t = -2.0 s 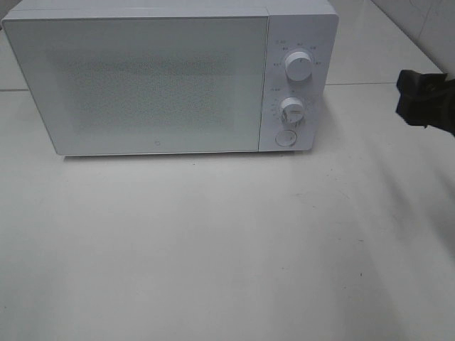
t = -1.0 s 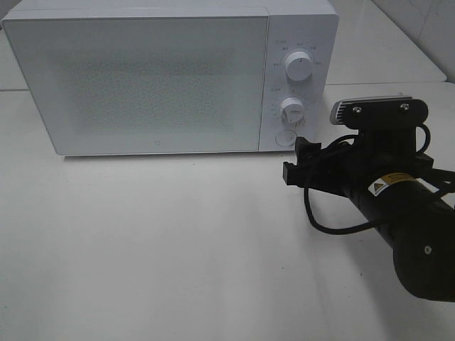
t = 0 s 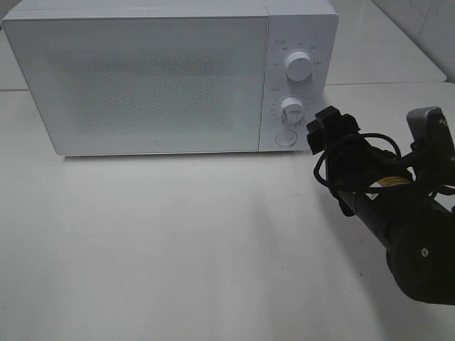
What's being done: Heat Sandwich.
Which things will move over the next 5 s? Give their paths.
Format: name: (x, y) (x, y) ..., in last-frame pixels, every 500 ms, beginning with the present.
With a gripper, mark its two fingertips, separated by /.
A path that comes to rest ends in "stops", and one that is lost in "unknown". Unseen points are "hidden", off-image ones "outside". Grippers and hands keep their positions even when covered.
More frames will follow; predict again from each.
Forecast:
white microwave door: (146, 86) (146, 86) (146, 86) (146, 86) (146, 86) (146, 86) (146, 86) (146, 86) (143, 93) (136, 111) (103, 137)
right gripper: (311, 129)/(315, 134) (309, 138)/(311, 142) (306, 146)/(308, 151) (299, 150)/(300, 155) (286, 140)/(286, 145) (282, 135)/(283, 141) (284, 134)/(285, 140) (284, 134)/(285, 140) (283, 134)/(283, 139) stops

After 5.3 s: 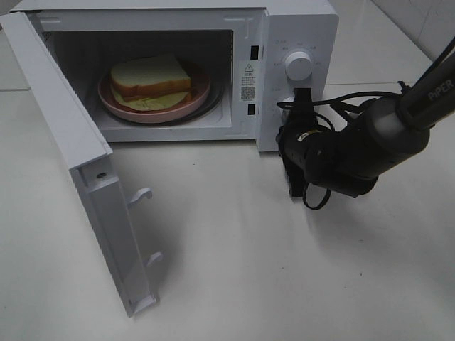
right gripper: (282, 130)/(283, 136) (286, 133)/(287, 139) (282, 144)/(284, 149) (278, 159)/(281, 164) (300, 179)/(304, 183) (323, 196)/(328, 200) (334, 205)/(338, 210) (314, 193)/(318, 198) (286, 176)/(291, 181) (255, 159)/(261, 164) (218, 143)/(222, 149)

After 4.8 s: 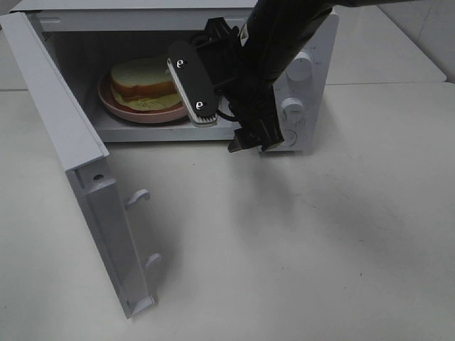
pink plate with sandwich: (154, 90) (154, 90) (154, 90) (154, 91) (155, 92) (157, 94) (158, 96) (161, 102) (163, 106) (166, 109) (183, 119)
right gripper: (228, 146)/(234, 151) (202, 137)/(204, 147) (179, 118)/(181, 136) (176, 112)/(179, 130) (175, 111)/(178, 128) (177, 111)/(179, 127) (179, 112)/(180, 127) (185, 116)/(186, 130) (192, 121)/(192, 135) (199, 126)/(199, 139) (221, 139)/(221, 152)

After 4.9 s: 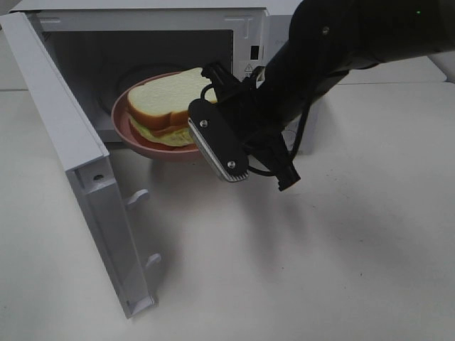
pink plate with sandwich: (176, 115) (211, 135) (246, 153) (287, 165) (329, 171) (384, 164) (443, 157) (454, 177) (454, 188) (454, 197) (454, 207)
right gripper: (213, 134)/(213, 146) (252, 163)/(252, 175) (291, 196)/(295, 207) (328, 218)/(336, 232) (362, 227)/(370, 243) (406, 216)/(410, 231) (447, 205)/(448, 220) (454, 212)/(454, 225) (440, 212)/(435, 224) (427, 213)/(419, 224) (418, 218)/(408, 230)

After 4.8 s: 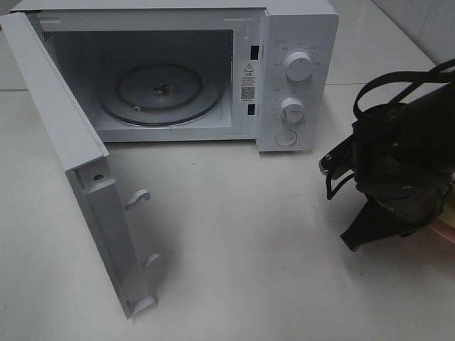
pink plate with sandwich: (454, 202) (454, 213) (454, 222) stops
right gripper: (420, 214)/(411, 225) (415, 225)/(404, 236) (412, 233)/(395, 246) (417, 225)/(381, 249) (405, 207)/(373, 235) (408, 188)/(384, 211) (432, 184)/(407, 210) outside outside outside outside

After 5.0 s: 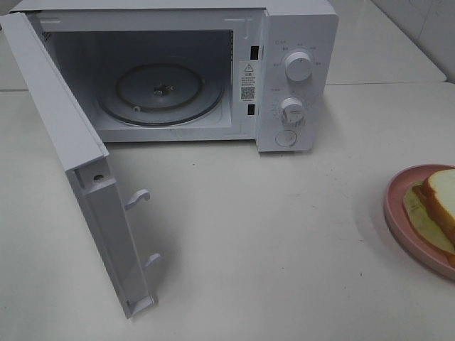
white microwave door: (78, 155) (78, 155) (78, 155) (78, 155) (78, 155) (78, 155) (78, 155) (78, 155) (78, 155) (99, 142) (135, 111)
left gripper: outside outside outside outside outside outside outside outside outside (35, 107)/(40, 111) (93, 92)/(98, 96)

